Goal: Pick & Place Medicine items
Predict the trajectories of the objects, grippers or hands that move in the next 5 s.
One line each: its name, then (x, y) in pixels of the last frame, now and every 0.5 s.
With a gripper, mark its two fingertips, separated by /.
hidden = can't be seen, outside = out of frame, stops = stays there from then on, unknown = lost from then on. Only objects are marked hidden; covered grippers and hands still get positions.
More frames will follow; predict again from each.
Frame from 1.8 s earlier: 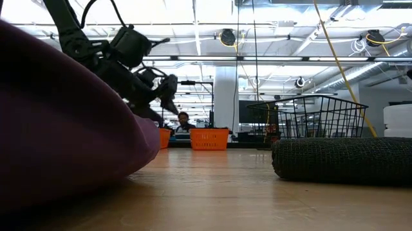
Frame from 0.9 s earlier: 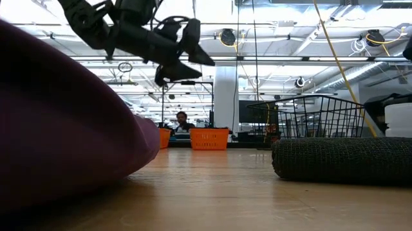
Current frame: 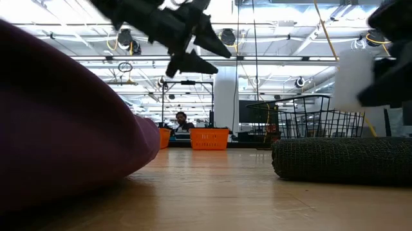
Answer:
white gauze roll: (353, 81) (305, 101) (298, 97) (294, 92) (292, 87) (290, 85) (267, 52) (208, 39) (166, 97) (156, 118) hidden
robot's left gripper: (220, 71)/(232, 55) (273, 50)/(285, 36) (283, 76)/(297, 66) (293, 72)/(309, 59) (292, 74)/(308, 61) (293, 75)/(304, 66) (276, 52)/(284, 46) (209, 32)/(215, 30) (163, 93)/(170, 91) (156, 115)/(163, 113) (153, 126)/(160, 126)
robot's right gripper: (351, 102)/(340, 104) (308, 118)/(302, 118) (296, 111)/(292, 112) (295, 109)/(291, 110) (291, 102)/(287, 103) (291, 101)/(287, 102) (289, 92)/(283, 97) (301, 78)/(285, 91) (302, 83)/(287, 94) stops

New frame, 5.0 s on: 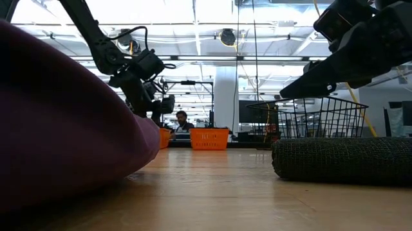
pink bandage roll: hidden hidden hidden hidden (382, 142) (341, 89) (283, 33) (269, 40) (270, 45) (254, 30) (227, 36)
robot's left gripper: (153, 126)/(160, 126) (147, 126)/(165, 124) (163, 86)/(179, 79) (171, 60)/(186, 51) (178, 72)/(193, 64) (190, 73)/(203, 59) (230, 44)/(234, 14) (264, 42)/(269, 8) (262, 35)/(264, 24) (245, 22)/(247, 16) (219, 31)/(220, 27)
robot's right gripper: (301, 82)/(286, 93) (301, 83)/(289, 98) (320, 66)/(302, 82) outside (407, 148)/outside (351, 83)/(352, 86) (280, 35)/(280, 38) (268, 45)/(267, 48) (274, 49)/(274, 51) (299, 40)/(296, 47) (293, 21)/(291, 27)

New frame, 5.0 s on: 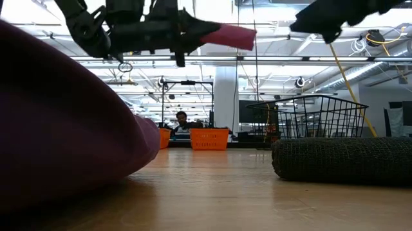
pink bandage roll: (227, 36) (223, 46) (220, 44) (218, 49) (212, 39) (211, 39) (210, 38) (211, 45) (212, 56) (212, 56) (213, 59)
robot's left gripper: (219, 31)/(220, 27) (216, 41)/(216, 38) (213, 39)/(213, 36) (211, 44)/(210, 41) (205, 36)/(204, 33) (204, 37)/(204, 33) (204, 34)/(203, 31) (202, 40)/(199, 30) (187, 44)/(187, 33) (216, 56)/(214, 48) (215, 62)/(215, 61)
robot's right gripper: (293, 21)/(291, 27) (279, 12)/(280, 13) (270, 35)/(272, 37) (232, 26)/(239, 33) (228, 39)/(232, 43) (231, 39)/(233, 42) (230, 36)/(232, 40) (229, 44)/(229, 45) (231, 53)/(231, 53) (232, 54)/(232, 55) (232, 57)/(233, 57)

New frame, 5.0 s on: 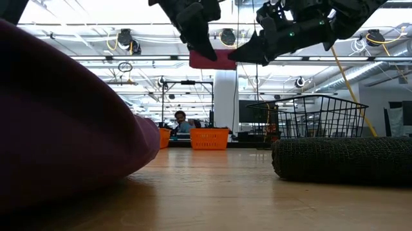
pink bandage roll: (213, 59) (210, 91) (213, 103) (215, 115) (217, 127) hidden hidden hidden hidden hidden hidden
robot's left gripper: (215, 62)/(215, 61) (212, 93)/(215, 91) (207, 102)/(211, 99) (213, 117)/(218, 112) (211, 119)/(220, 110) (217, 110)/(226, 101) (224, 38)/(230, 27) (225, 23)/(230, 11) (223, 28)/(229, 16) (222, 30)/(228, 20) (222, 31)/(228, 21)
robot's right gripper: (232, 57)/(233, 57) (245, 53)/(250, 54) (247, 50)/(251, 51) (247, 49)/(251, 51) (247, 50)/(251, 51) (249, 53)/(252, 54) (271, 51)/(264, 54) (328, 132)/(306, 126) (324, 144)/(303, 136) (325, 137)/(304, 130) (328, 147)/(301, 135)

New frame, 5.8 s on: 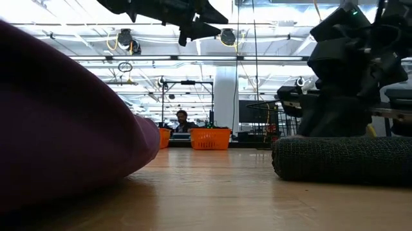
tan bandage roll: (301, 147) (279, 121) (256, 95) (237, 73) (233, 69) (220, 78) (210, 100) (212, 116) (213, 115) hidden hidden
robot's left gripper: (222, 31)/(228, 21) (223, 35)/(229, 24) (232, 54)/(236, 41) (239, 74)/(245, 62) (241, 72)/(243, 64) (228, 72)/(229, 70) (211, 92)/(213, 91) (212, 114)/(215, 112) (212, 114)/(216, 111) (212, 115)/(219, 106) (227, 90)/(233, 80)
robot's right gripper: (307, 153)/(306, 152) (262, 73)/(262, 73) (255, 72)/(255, 71) (252, 69)/(252, 68) (251, 66)/(251, 66) (258, 49)/(260, 46) (264, 44)/(266, 43) stops

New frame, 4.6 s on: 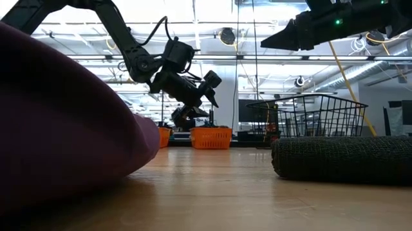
dark green bandage roll: (348, 160) (348, 160) (348, 160) (348, 160) (330, 131) (302, 83) (273, 34) (236, 53) (224, 57) (223, 56) (223, 53)
robot's left gripper: (212, 115)/(219, 106) (228, 76)/(232, 64) outside outside outside outside (168, 19)/(170, 9) (191, 59)/(195, 48) (202, 50)/(206, 33) (207, 53)/(212, 35) (207, 46)/(208, 44)
robot's right gripper: (264, 44)/(266, 44) (265, 39)/(267, 39) outside (373, 124)/(333, 117) (380, 169)/(349, 152) (314, 119)/(304, 114) (292, 45)/(288, 47) (246, 63)/(246, 60) (237, 71)/(239, 63) (232, 61)/(235, 54) (231, 56)/(236, 51)

